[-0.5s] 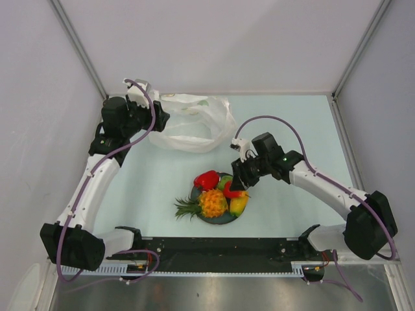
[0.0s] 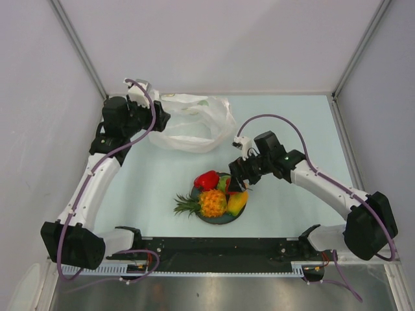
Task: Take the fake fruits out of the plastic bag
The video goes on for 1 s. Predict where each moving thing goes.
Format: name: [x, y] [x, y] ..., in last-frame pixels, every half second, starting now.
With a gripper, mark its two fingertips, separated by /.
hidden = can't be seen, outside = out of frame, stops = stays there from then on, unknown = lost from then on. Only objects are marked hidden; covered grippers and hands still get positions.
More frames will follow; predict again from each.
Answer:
robot's right gripper: [228, 190]/[240, 178] [229, 190]/[240, 178] [232, 174]/[244, 162]

